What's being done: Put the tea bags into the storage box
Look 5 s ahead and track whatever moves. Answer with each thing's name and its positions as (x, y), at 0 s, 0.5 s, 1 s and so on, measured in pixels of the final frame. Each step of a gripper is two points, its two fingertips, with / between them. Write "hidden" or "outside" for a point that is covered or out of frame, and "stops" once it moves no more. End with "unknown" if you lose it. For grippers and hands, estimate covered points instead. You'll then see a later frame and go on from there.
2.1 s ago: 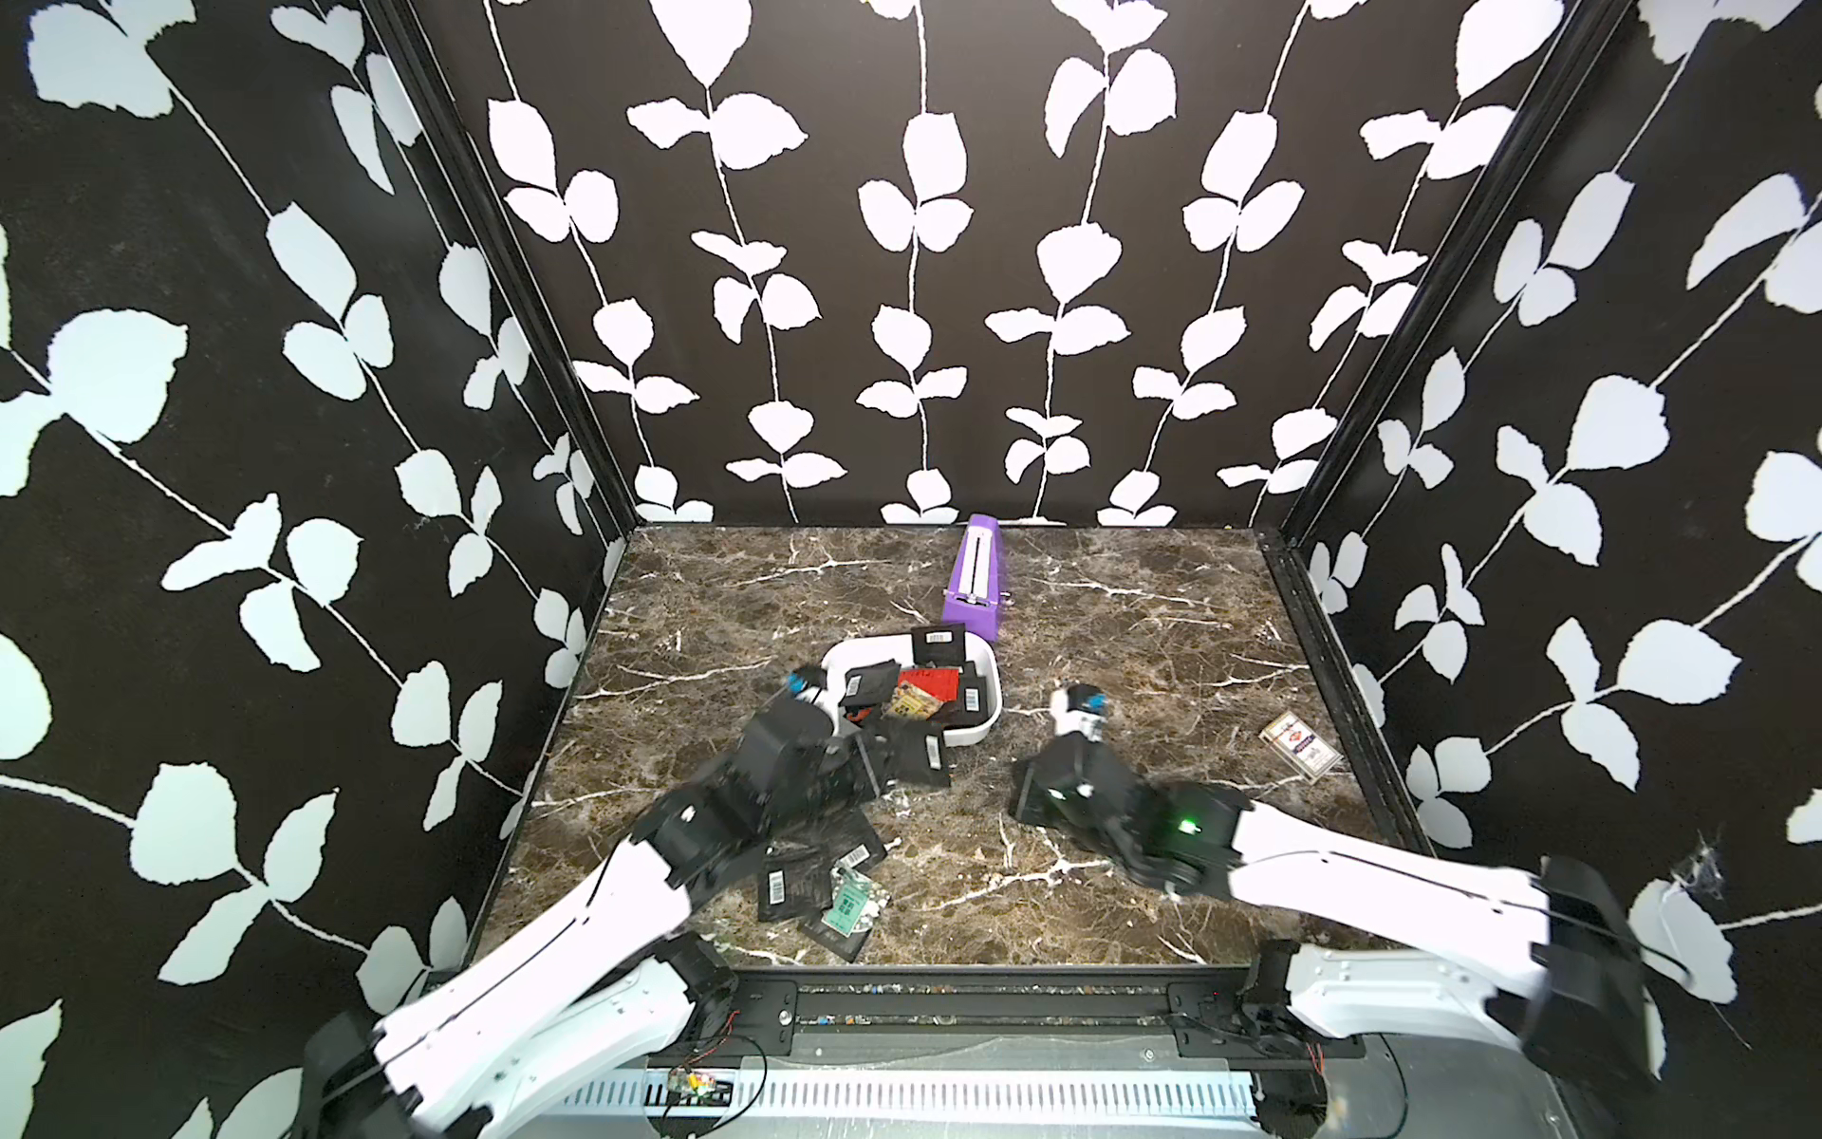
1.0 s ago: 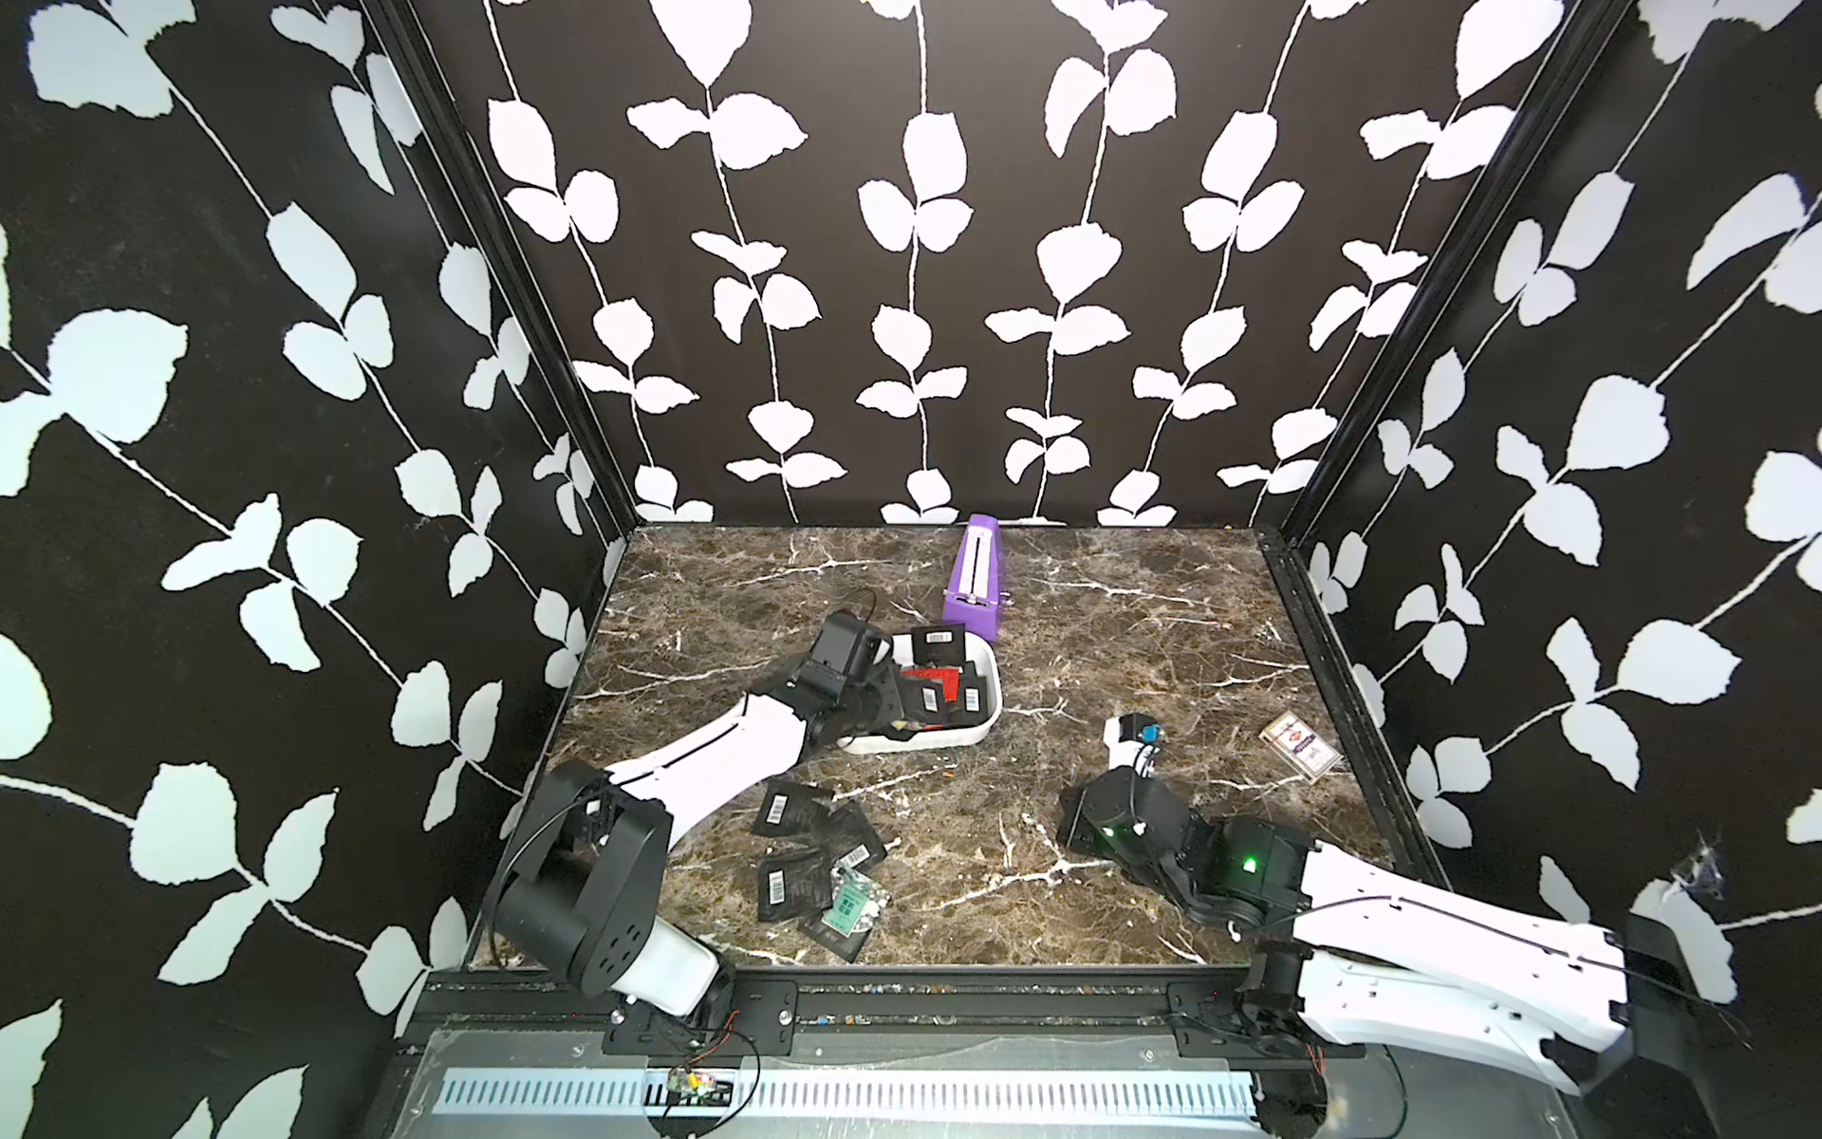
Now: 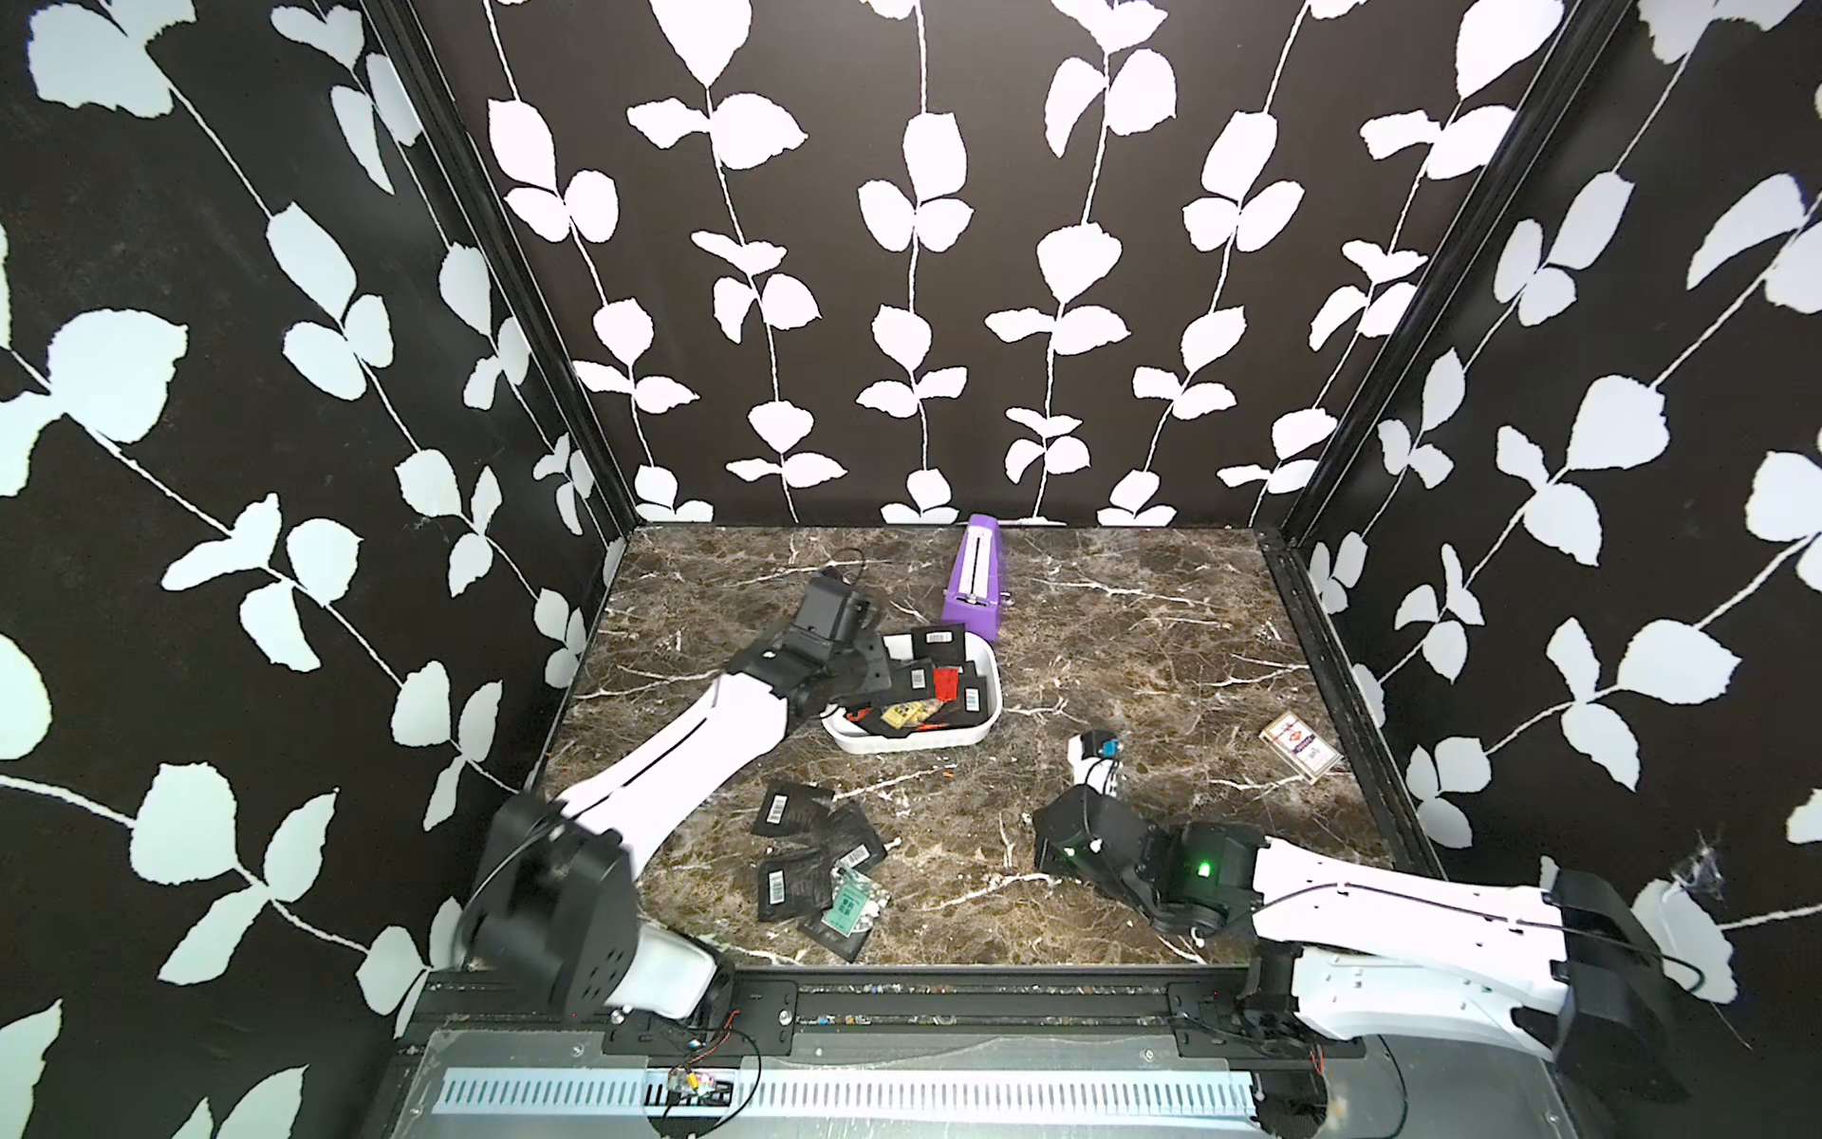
green-labelled tea bag: (846, 911) (846, 911) (847, 911) (847, 911) (848, 911) (851, 909) (854, 906) (872, 880) (957, 776) (937, 706) (899, 678)
left gripper: (885, 663)/(880, 695) (817, 743)/(820, 783) (827, 784)/(826, 823) (838, 825)/(831, 863) (848, 866)/(837, 903) (850, 867)/(838, 904) (851, 868)/(840, 905) (849, 850)/(835, 894) (855, 818)/(843, 859) (850, 800)/(839, 838) (847, 792)/(836, 829)
right gripper: (1036, 863)/(1042, 817) (985, 903)/(979, 860) (956, 916)/(949, 875) (926, 929)/(919, 890) (897, 943)/(888, 906) (883, 935)/(878, 907) (868, 927)/(868, 908) (877, 898)/(877, 886) (959, 791)/(962, 780) (942, 717)/(945, 706) (920, 684)/(922, 660)

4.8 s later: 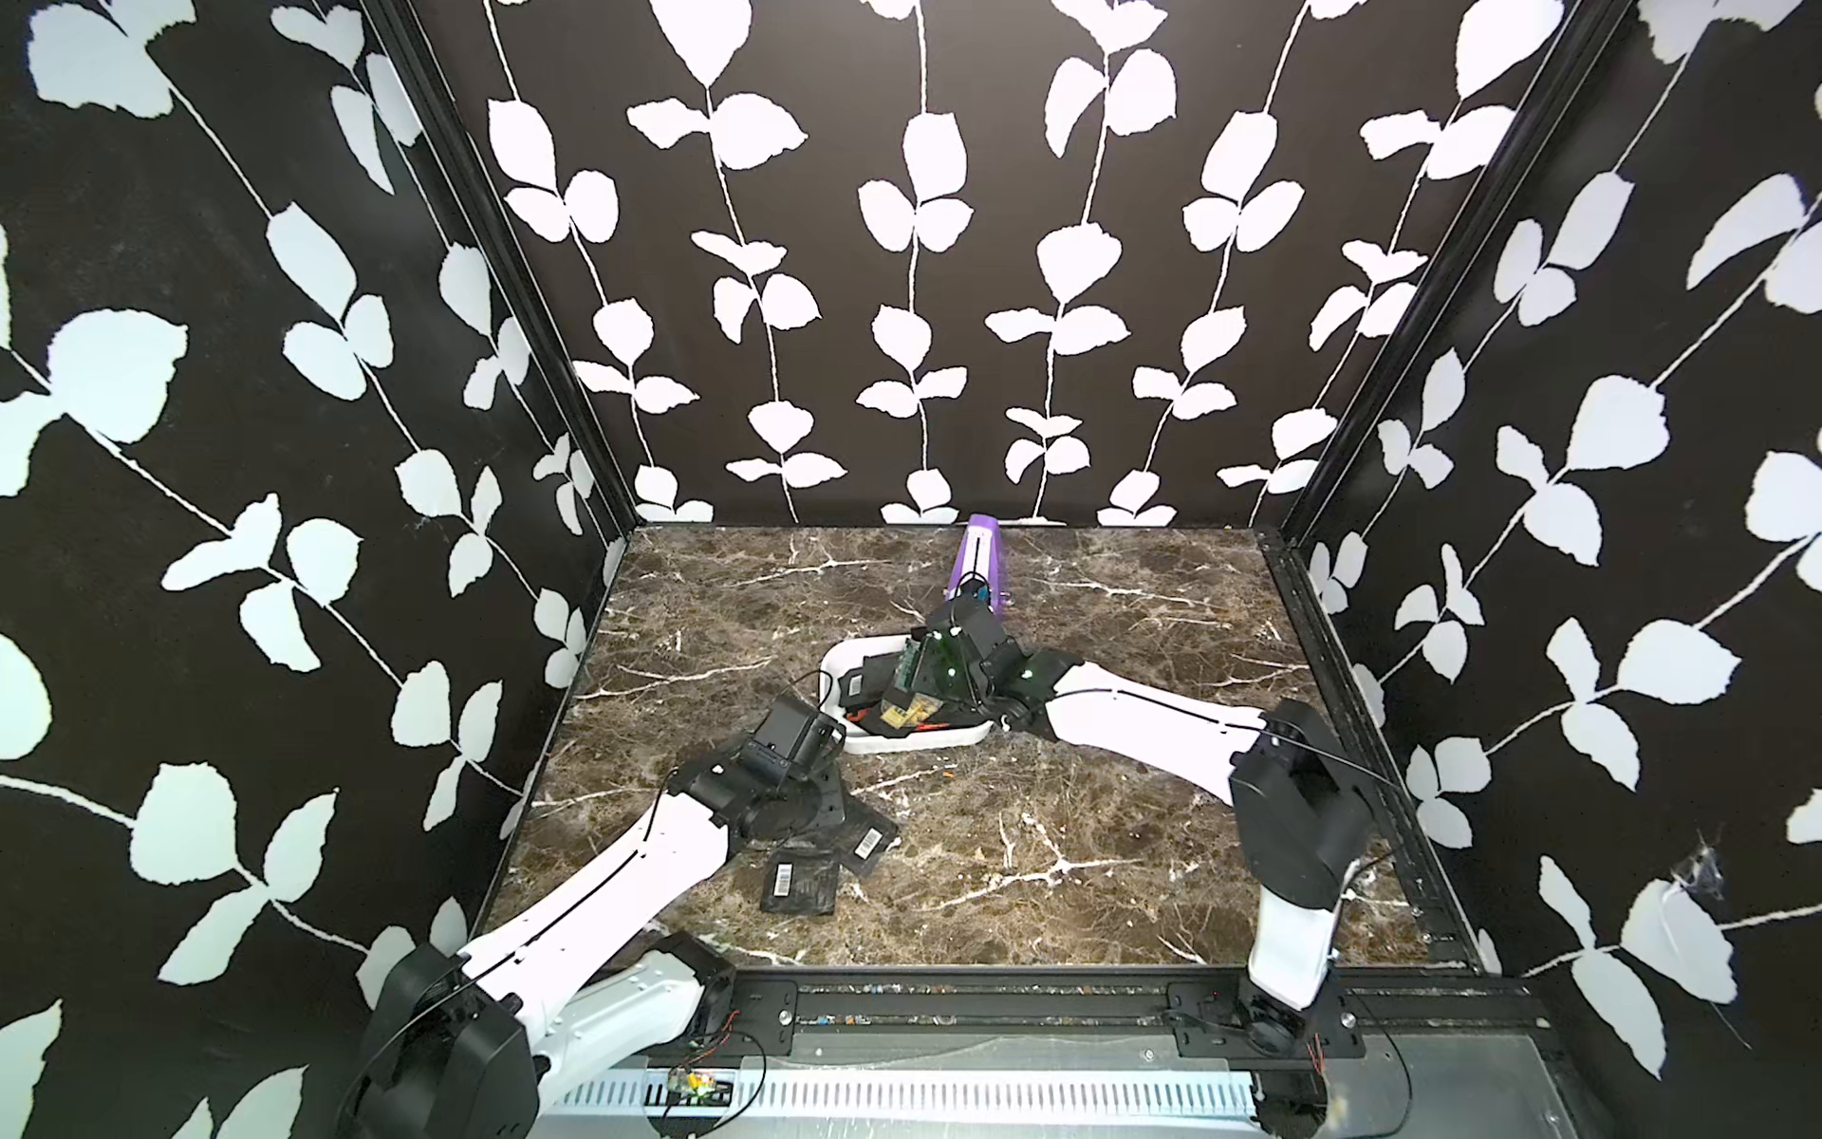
black tea bag: (863, 834) (863, 834) (863, 834) (863, 834) (863, 834) (863, 830) (876, 815) (893, 763) (905, 692) stops
left gripper: (846, 792)/(834, 829) (851, 794)/(838, 830) (853, 804)/(840, 836) (851, 818)/(840, 846) (851, 820)/(840, 849) (851, 820)/(840, 849) (853, 796)/(840, 828) (835, 768)/(824, 804) (803, 749)/(797, 786) (802, 769)/(792, 806) (791, 797)/(780, 834)
right gripper: (914, 681)/(917, 669) (928, 725)/(932, 693) (926, 809)/(929, 775) (902, 859)/(900, 828) (883, 857)/(885, 826) (873, 846)/(876, 826) (880, 826)/(883, 814) (901, 772)/(904, 761) (928, 698)/(931, 686) (928, 737)/(932, 705) (922, 806)/(920, 772)

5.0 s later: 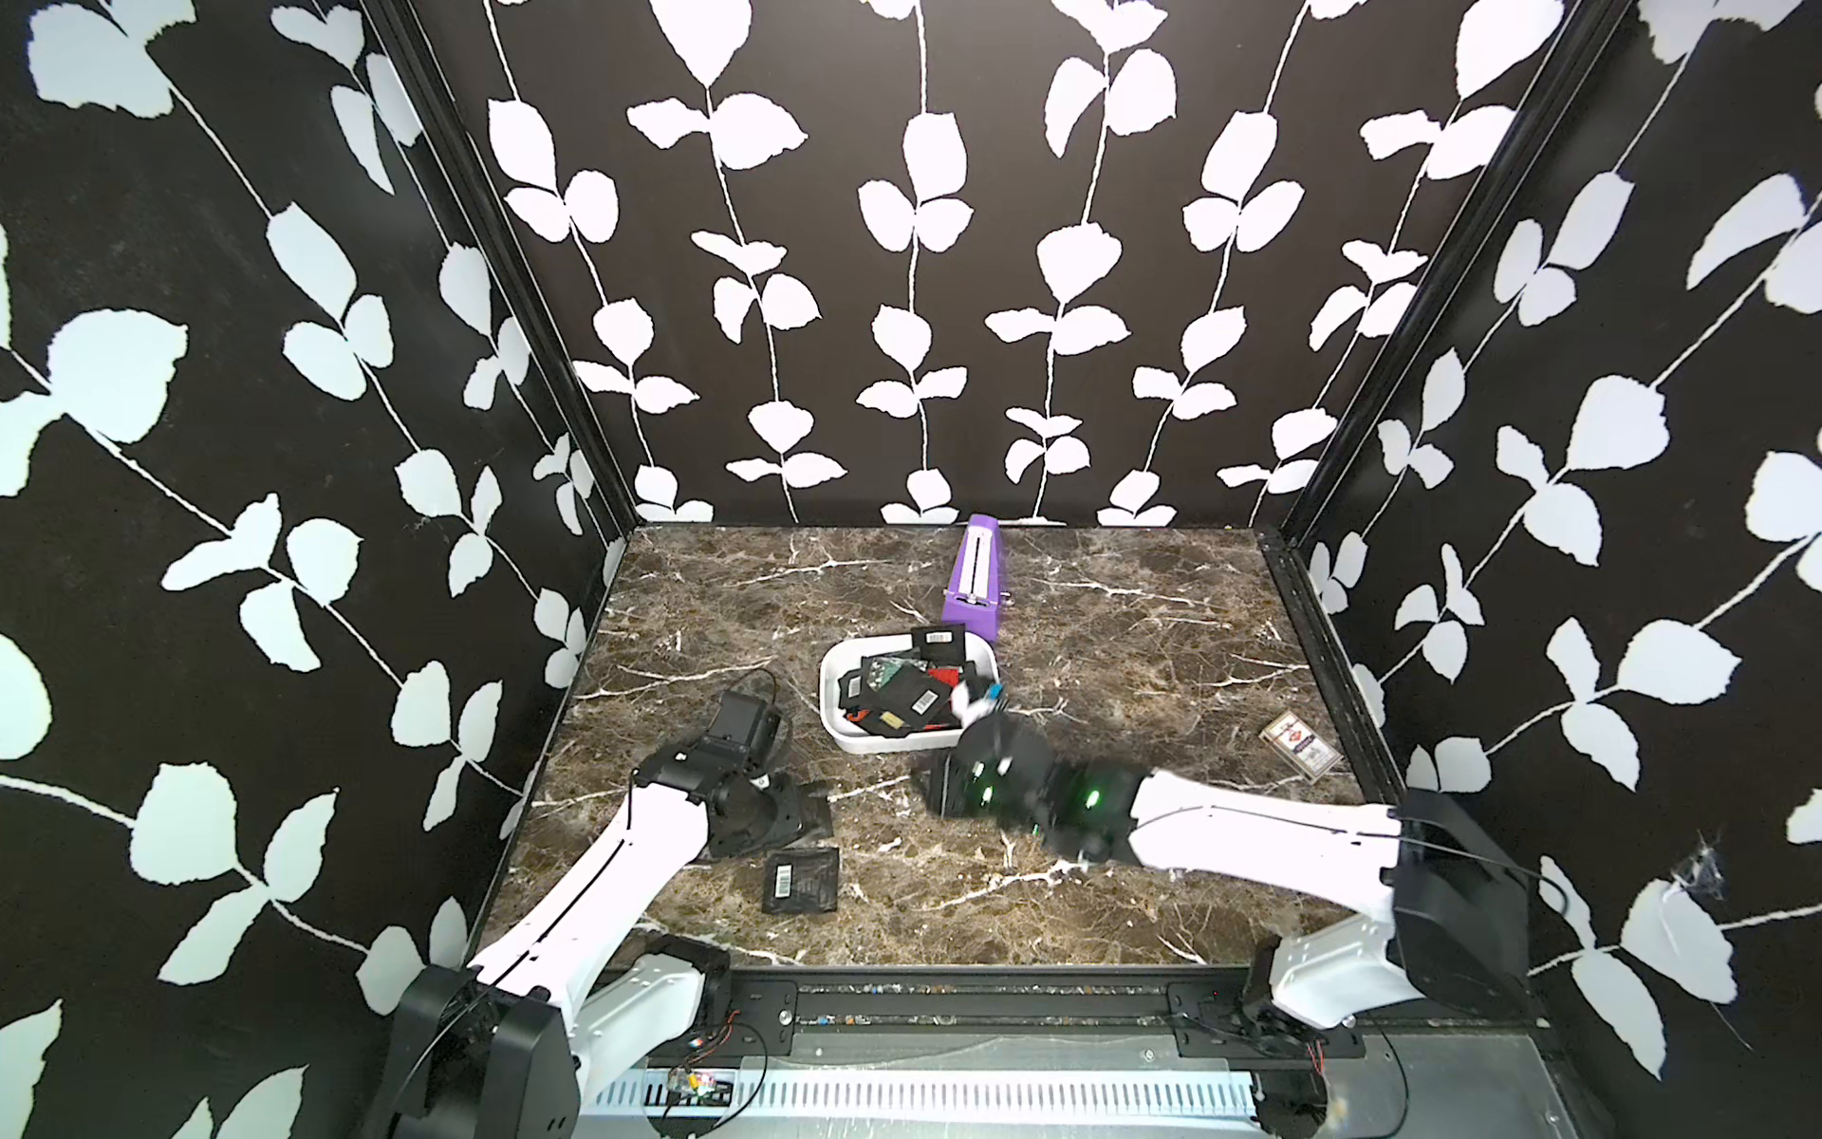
black tea bag: (800, 883) (801, 883) (803, 883) (803, 880) (809, 877) (852, 818) (901, 711) (884, 675) (868, 675) stops
left gripper: (791, 797)/(780, 834) (792, 829)/(776, 861) (800, 843)/(780, 871) (798, 845)/(778, 873) (797, 844)/(777, 873) (803, 813)/(785, 845) (811, 764)/(797, 800) (809, 758)/(795, 792) (806, 761)/(791, 792) stops
right gripper: (922, 806)/(920, 772) (870, 873)/(863, 842) (840, 886)/(837, 854) (826, 884)/(826, 862) (826, 880)/(826, 866) (867, 825)/(867, 813) (921, 720)/(922, 708) (925, 683)/(929, 663) (935, 716)/(939, 679) (882, 825)/(876, 789) (866, 838)/(860, 803)

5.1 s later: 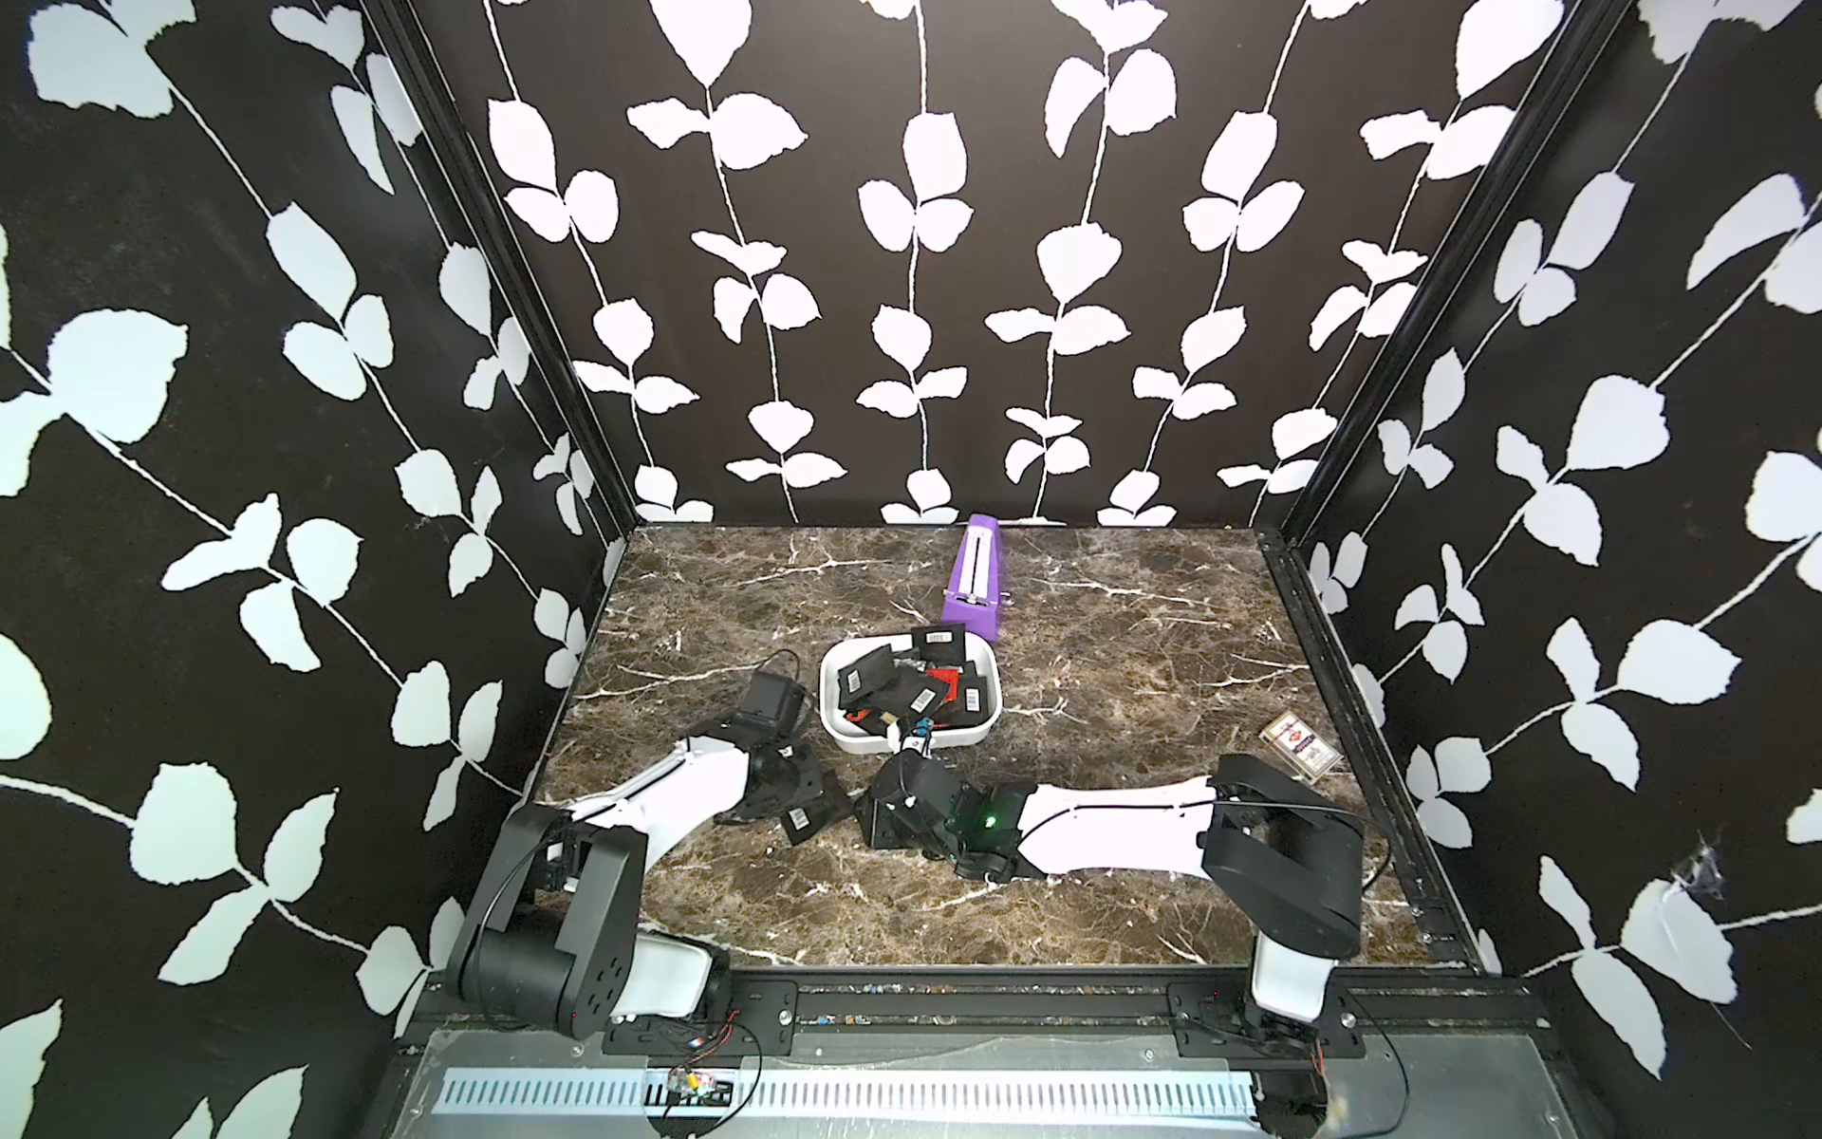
black tea bag: (814, 809) (820, 813) (824, 821) (846, 825) (896, 815) (946, 780) (968, 731) (936, 684) (901, 677) stops
left gripper: (806, 777)/(789, 806) (813, 783)/(794, 812) (816, 790)/(796, 818) (811, 784)/(797, 814) (803, 756)/(805, 793) (787, 746)/(795, 785) (773, 748)/(784, 788) (765, 760)/(776, 800) (766, 752)/(777, 792) (769, 722)/(780, 762) (739, 680)/(747, 721)
right gripper: (863, 840)/(857, 806) (853, 844)/(851, 812) (844, 843)/(844, 821) (855, 834)/(855, 822) (894, 818)/(894, 807) (947, 784)/(947, 773) (971, 737)/(972, 726) (938, 691)/(941, 679) (922, 682)/(926, 660) (989, 695)/(995, 655) (1113, 735)/(1118, 694)

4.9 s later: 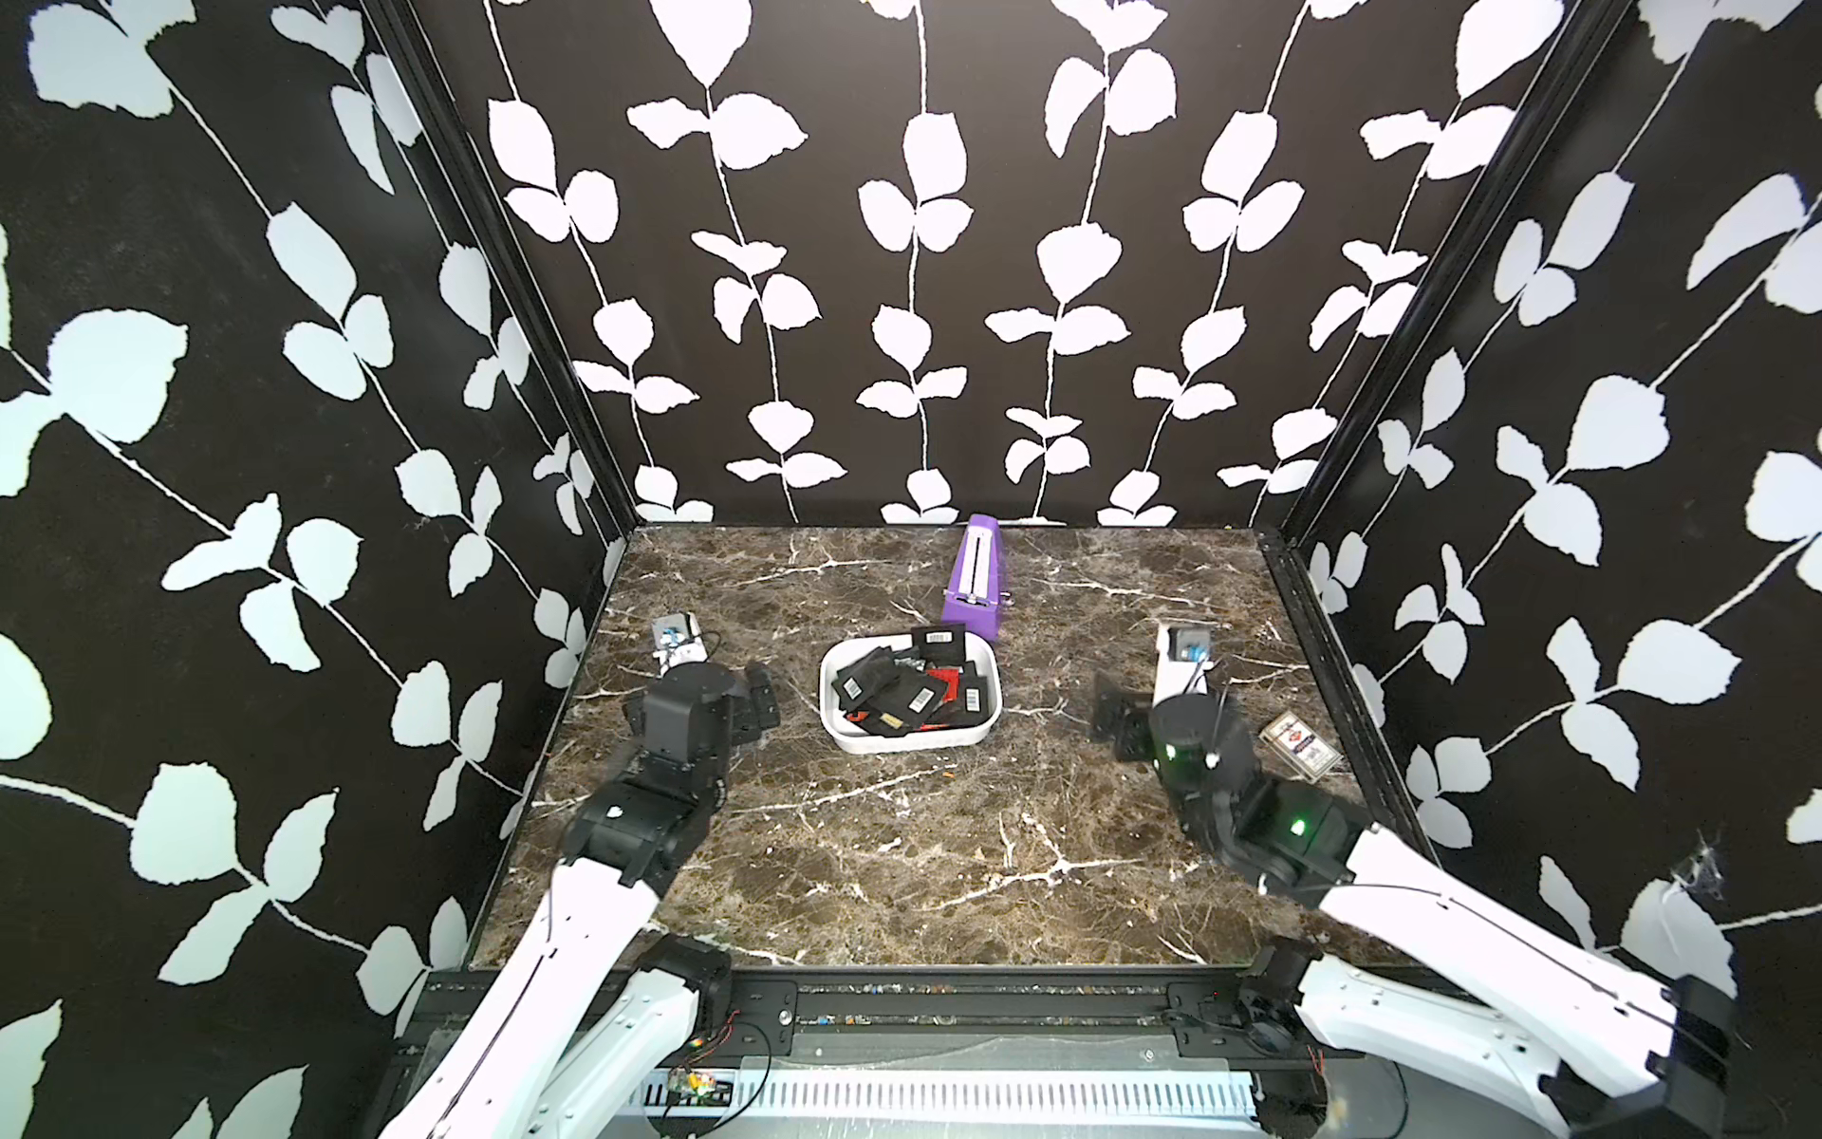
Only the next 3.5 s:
left gripper: (760, 675)/(771, 718) (655, 700)/(649, 735) (696, 701)/(694, 735) (750, 699)/(750, 731) (783, 698)/(783, 729) stops
right gripper: (1096, 732)/(1102, 689) (1181, 749)/(1184, 715) (1181, 745)/(1184, 712) (1174, 737)/(1177, 705) stops

